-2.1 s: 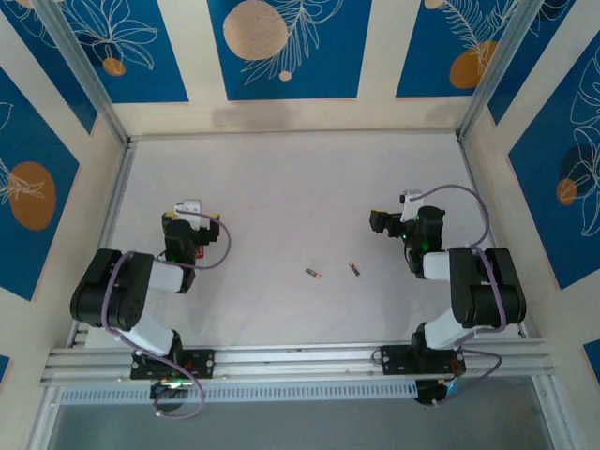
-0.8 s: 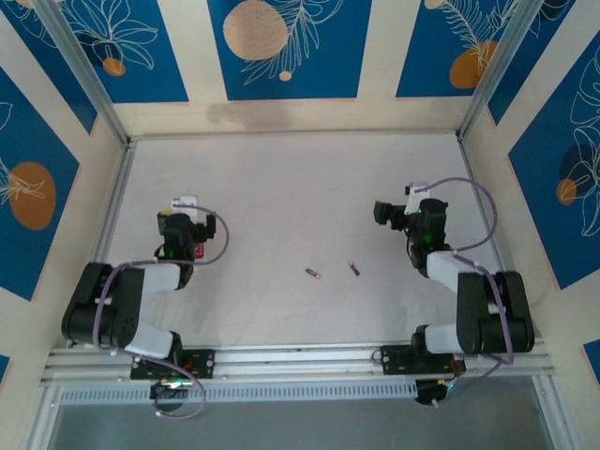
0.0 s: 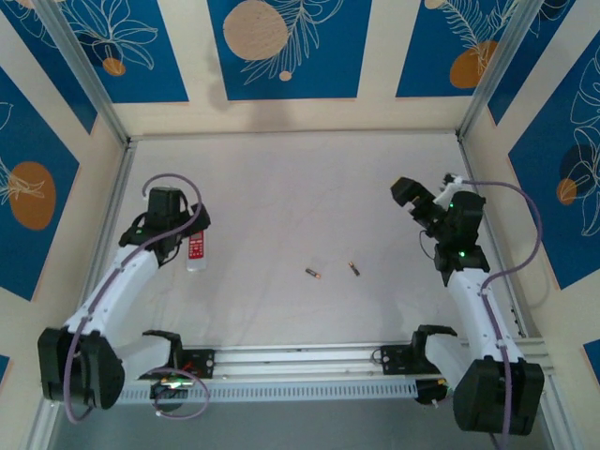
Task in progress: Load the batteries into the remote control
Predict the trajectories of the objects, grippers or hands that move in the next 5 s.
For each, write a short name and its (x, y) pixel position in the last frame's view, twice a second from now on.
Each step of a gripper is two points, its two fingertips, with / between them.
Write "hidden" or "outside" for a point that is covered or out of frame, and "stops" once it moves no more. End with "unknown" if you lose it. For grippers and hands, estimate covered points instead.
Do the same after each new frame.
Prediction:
white and red remote control: (197, 248) (197, 248) (197, 248) (201, 244) (205, 239) (261, 215) (297, 187) (304, 186) (306, 187) (307, 189) (288, 198)
robot's left gripper: (166, 228)/(198, 214) (183, 249)/(211, 244) (186, 249)/(212, 246) (192, 248)/(209, 245) (199, 239)/(215, 236) (260, 215)/(272, 210) (296, 187)/(301, 182) (306, 186)/(307, 182) (309, 187)/(309, 182) (309, 189)/(309, 183) (261, 196)/(278, 191)
robot's right gripper: (396, 181)/(415, 196) (343, 206)/(367, 207) (338, 212)/(362, 209) (339, 213)/(363, 210) (334, 217)/(358, 213) (313, 234)/(335, 229) (309, 222)/(323, 224) (305, 207)/(310, 212) (306, 204)/(309, 207) (307, 205)/(309, 208) (295, 209)/(305, 209)

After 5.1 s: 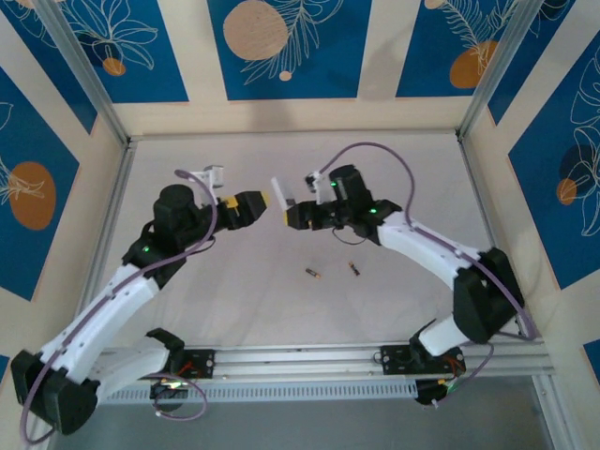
white and red remote control: (284, 201) (277, 216) (270, 232) (263, 247) stops
robot's left gripper: (244, 199)/(266, 195) (196, 219)/(226, 216) (195, 228)/(226, 224) (199, 231)/(231, 227) (211, 226)/(233, 220) (235, 225)/(245, 222) (240, 231)/(251, 229) stops
robot's right gripper: (286, 218)/(298, 216) (263, 252)/(276, 242) (269, 260)/(279, 247) (268, 261)/(282, 245) (271, 237)/(292, 230) (276, 246)/(292, 253) (275, 252)/(288, 260) (274, 254)/(286, 261) (271, 254)/(283, 262) stops

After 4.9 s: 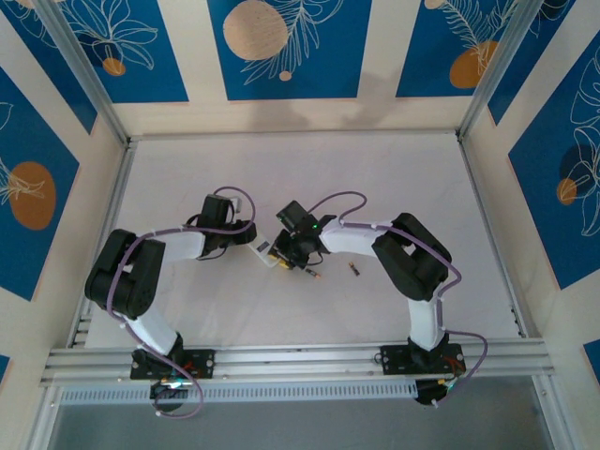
robot's right gripper: (273, 257)/(280, 262) (275, 258)/(281, 263) (274, 257)/(283, 264) (274, 258)/(285, 266) (275, 259)/(287, 268) (276, 260)/(290, 269) (270, 253)/(285, 262) (272, 255)/(284, 262) (276, 257)/(287, 264) (277, 259)/(288, 267) (280, 262)/(292, 270)

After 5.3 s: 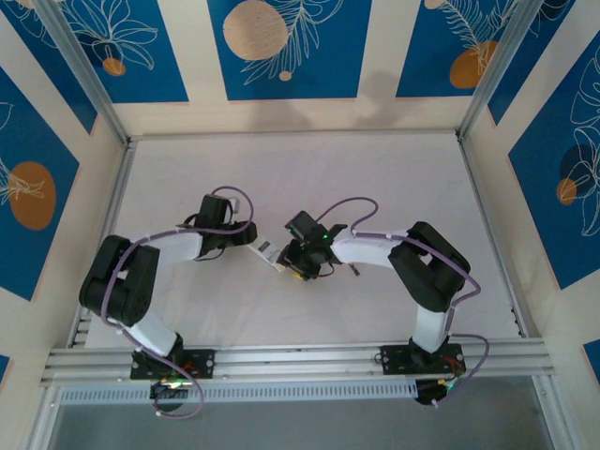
white battery cover: (280, 262) (280, 262) (280, 262) (281, 263) (283, 267) (283, 270) (282, 273) (283, 277) (284, 285) (286, 291) (286, 291)
robot's right gripper: (282, 264)/(294, 272) (279, 254)/(289, 259) (274, 247)/(275, 248) (276, 253)/(278, 253) (279, 258)/(281, 259) (276, 257)/(289, 262) (270, 267)/(294, 262) (273, 273)/(294, 265) (275, 280)/(291, 273) (277, 292)/(295, 283) (280, 281)/(301, 274)

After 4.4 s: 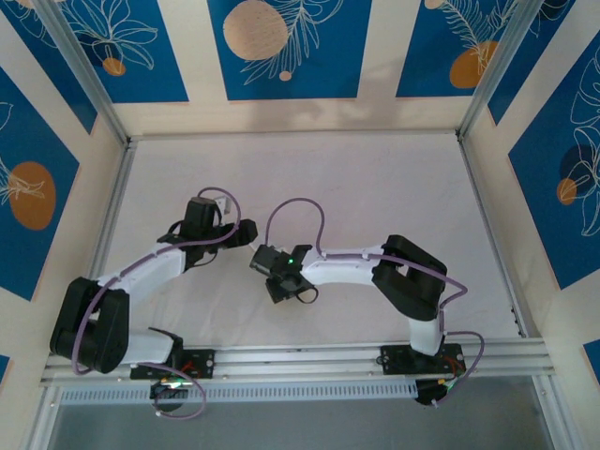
robot's left gripper: (231, 234)/(254, 229) (228, 234)/(255, 229) (240, 237)/(266, 235) (280, 249)/(300, 259) (295, 259)/(306, 274) (304, 267)/(312, 284) (311, 264)/(318, 281) (315, 269)/(321, 283) (318, 274)/(320, 280) (316, 275)/(319, 281) (314, 280)/(315, 282)
robot's right gripper: (279, 291)/(295, 283) (278, 288)/(298, 279) (307, 273)/(330, 272) (332, 252)/(360, 260) (350, 244)/(373, 256) (352, 245)/(375, 257) (353, 249)/(375, 261) (377, 242)/(398, 260) (385, 241)/(403, 261) (384, 242)/(401, 262) (382, 244)/(400, 264)

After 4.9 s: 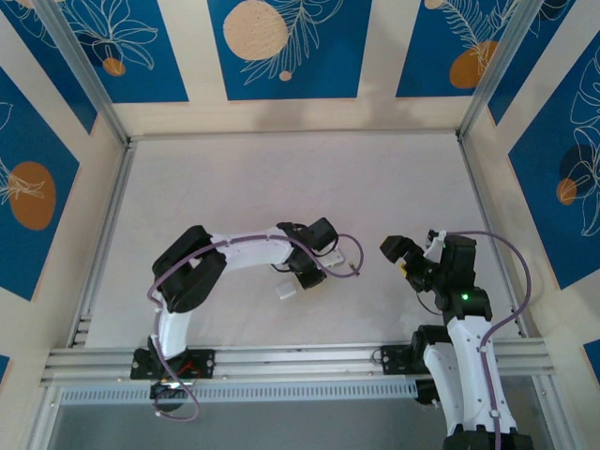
robot's left gripper: (314, 279)/(315, 282) (317, 280)/(319, 284) (318, 279)/(320, 285) (319, 280)/(320, 281) (314, 254)/(314, 255) (296, 244)/(297, 245) (288, 249)/(288, 249) (278, 255)/(279, 256) (281, 251)/(282, 253) (281, 253)/(283, 255) (280, 258)/(281, 260)
robot's right gripper: (382, 244)/(400, 264) (381, 245)/(398, 265) (380, 248)/(397, 268) (380, 248)/(397, 267) (356, 251)/(375, 261) (324, 247)/(349, 255) (322, 236)/(346, 244) (323, 236)/(347, 244) (325, 237)/(348, 245) (328, 238)/(351, 246) (330, 238)/(353, 246)

